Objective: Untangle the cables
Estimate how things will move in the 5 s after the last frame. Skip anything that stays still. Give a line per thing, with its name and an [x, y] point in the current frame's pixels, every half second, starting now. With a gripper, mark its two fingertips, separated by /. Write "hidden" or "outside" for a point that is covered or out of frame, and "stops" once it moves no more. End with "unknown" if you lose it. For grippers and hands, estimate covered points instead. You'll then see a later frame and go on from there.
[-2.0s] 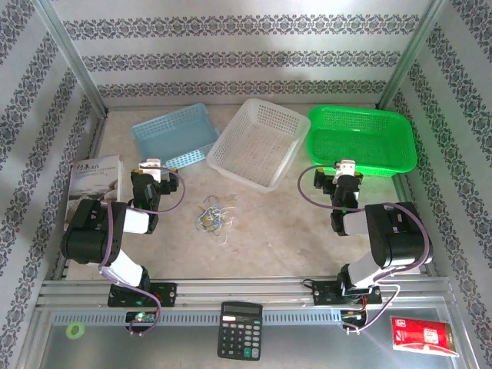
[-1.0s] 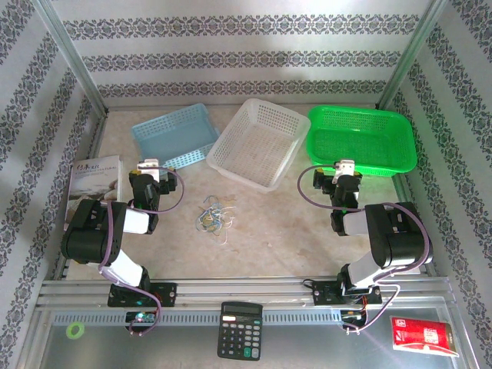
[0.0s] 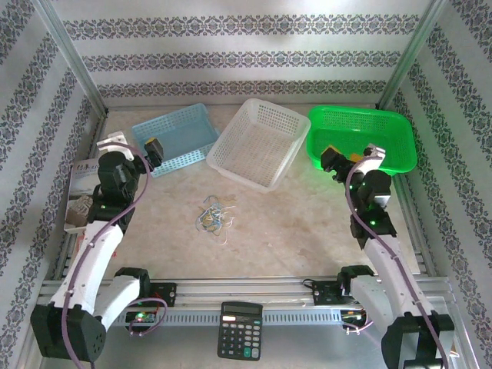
white plastic basket: [258, 144] [258, 144] [258, 144] [265, 134] [271, 130] stops
robot's left gripper: [124, 148]/[153, 141] [146, 172]/[171, 164] [150, 180]/[174, 170] [151, 180]/[174, 169] [155, 181]/[177, 170] [166, 191]/[185, 180] [173, 210]/[192, 198] stops
robot's right gripper: [329, 147]/[350, 155] [246, 203]/[265, 199] [210, 208]/[231, 205] [235, 177]/[256, 181] [246, 170]/[267, 174] [242, 206]/[261, 204] [242, 213]/[253, 213] [233, 205]/[240, 205] [231, 201]/[237, 202] [230, 201]/[234, 202] [231, 198]/[231, 198]

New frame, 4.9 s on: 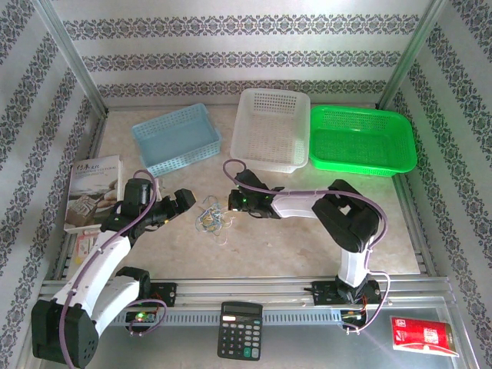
thin yellow cable: [218, 211] [216, 196] [214, 179] [236, 161] [284, 138] [290, 130] [275, 136] stops
robot's left gripper: [176, 211]/[194, 199] [174, 207]/[194, 198] [179, 193]/[199, 188] [182, 193]/[201, 187] [186, 193]/[206, 186] [195, 193]/[215, 187] [195, 191]/[216, 185] [191, 189]/[213, 184] [187, 200]/[208, 194] [188, 212]/[212, 207] [184, 216]/[210, 213]
robot's right gripper: [232, 200]/[232, 200] [220, 164]/[221, 164] [220, 156]/[220, 156] [266, 147]/[266, 147] [325, 127]/[325, 127] [310, 115]/[310, 115] [282, 107]/[295, 113] [272, 117]/[287, 120] [244, 187]/[259, 184] [243, 221]/[257, 218] [230, 222]/[240, 220]

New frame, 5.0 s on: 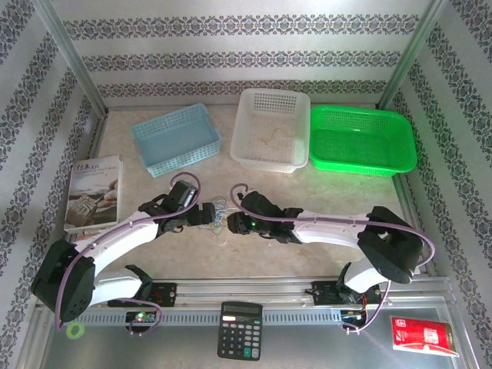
thin yellow cable: [215, 221] [215, 221] [215, 221] [216, 221] [219, 216] [225, 213] [225, 209] [225, 205] stops
thin white cable: [221, 222] [221, 222] [221, 222] [222, 221] [224, 215] [229, 211] [227, 210] stops
tangle of blue, white and yellow cables: [216, 217] [216, 217] [216, 217] [216, 216] [220, 211] [227, 208] stops
robot's left gripper: [184, 216]/[210, 213] [182, 219]/[208, 216] [181, 219]/[207, 216] [180, 220]/[206, 216] [180, 220]/[206, 216] [180, 220]/[206, 216] [188, 209]/[213, 205] [205, 202]/[221, 198] [209, 198]/[222, 195] [215, 193]/[224, 190] [216, 194]/[223, 191]
robot's right gripper: [230, 222]/[240, 220] [223, 226]/[230, 225] [222, 228]/[229, 227] [225, 227]/[225, 227] [223, 214]/[223, 214] [233, 207]/[233, 207] [232, 207]/[232, 207] [233, 201]/[234, 201] [232, 198]/[233, 198] [230, 194]/[230, 194] [231, 194]/[231, 194]

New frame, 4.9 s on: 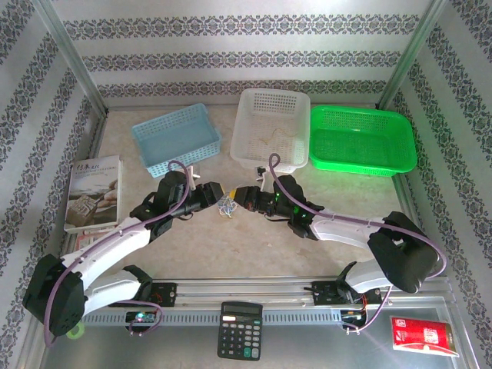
thin yellow cable: [226, 203] [226, 203] [227, 203] [228, 201] [229, 197] [231, 188] [235, 157] [247, 125] [267, 118] [277, 133] [278, 141]
thin white cable: [228, 207] [228, 207] [228, 207] [228, 209] [227, 209] [229, 208] [231, 210] [237, 211] [241, 210] stops
robot's left gripper: [216, 193]/[223, 190] [217, 195]/[222, 193] [219, 193]/[222, 192] [223, 183]/[223, 183] [225, 178]/[225, 178] [226, 174]/[226, 174] [226, 145]/[226, 145] [238, 110]/[238, 110] [263, 97]/[263, 97] [276, 105]/[284, 104] [260, 116]/[281, 114]
robot's right gripper: [231, 194]/[231, 194] [232, 194]/[232, 194] [231, 194]/[231, 194] [236, 196]/[241, 198] [237, 202]/[249, 201] [226, 195]/[239, 192] [233, 199]/[242, 198] [237, 196]/[250, 195] [299, 178]/[313, 184] [310, 184]/[323, 193] [293, 191]/[307, 197]

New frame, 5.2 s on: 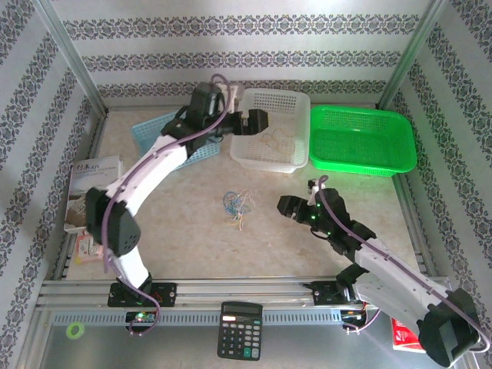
thin white cable: [241, 210] [241, 210] [241, 210] [241, 210] [241, 210] [238, 209] [233, 211] [232, 212] [231, 205] [231, 196] [229, 186]
tangle of blue, white and yellow cables: [237, 206] [237, 206] [237, 206] [237, 206] [237, 206] [233, 207] [229, 211] [228, 213] [230, 214] [234, 213] [235, 211]
robot's left gripper: [246, 120]/[268, 120] [205, 187]/[226, 183] [192, 194]/[214, 188] [193, 196]/[214, 189] [193, 196]/[214, 189] [193, 196]/[214, 189] [193, 196]/[214, 189] [197, 196]/[218, 190] [202, 204]/[220, 202] [211, 202]/[230, 204] [217, 199]/[232, 201]
robot's right gripper: [279, 201]/[293, 205] [258, 211]/[269, 212] [242, 198]/[252, 199] [236, 191]/[236, 191] [243, 191]/[253, 191] [242, 192]/[242, 192] [233, 184]/[233, 184] [235, 183]/[235, 183] [231, 173]/[231, 173] [228, 168]/[228, 167] [226, 166]/[226, 166]

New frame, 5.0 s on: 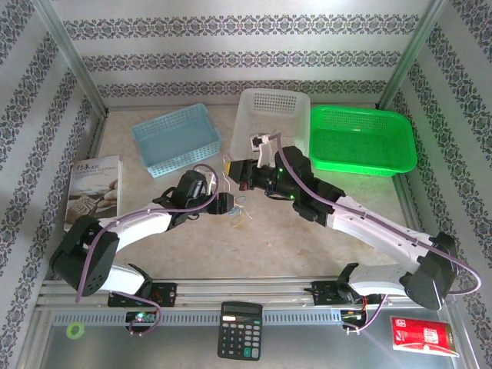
thin white cable: [229, 186] [225, 162] [252, 131] [317, 127] [344, 131] [339, 138] [337, 141] stops
robot's left gripper: [217, 199]/[232, 201] [220, 202]/[230, 203] [218, 208]/[227, 209] [218, 194]/[234, 196] [220, 182]/[238, 184] [219, 177]/[237, 179] [217, 177]/[238, 178] [210, 184]/[231, 184] [199, 186]/[221, 183] [191, 185]/[214, 180] [184, 185]/[206, 178]
robot's right gripper: [226, 166]/[226, 166] [226, 143]/[226, 143] [258, 93]/[258, 93] [337, 85]/[337, 85] [363, 98]/[363, 98] [348, 96]/[356, 103] [339, 90]/[358, 105] [283, 142]/[296, 148] [241, 212]/[251, 211] [232, 220]/[240, 218] [229, 222]/[238, 218]

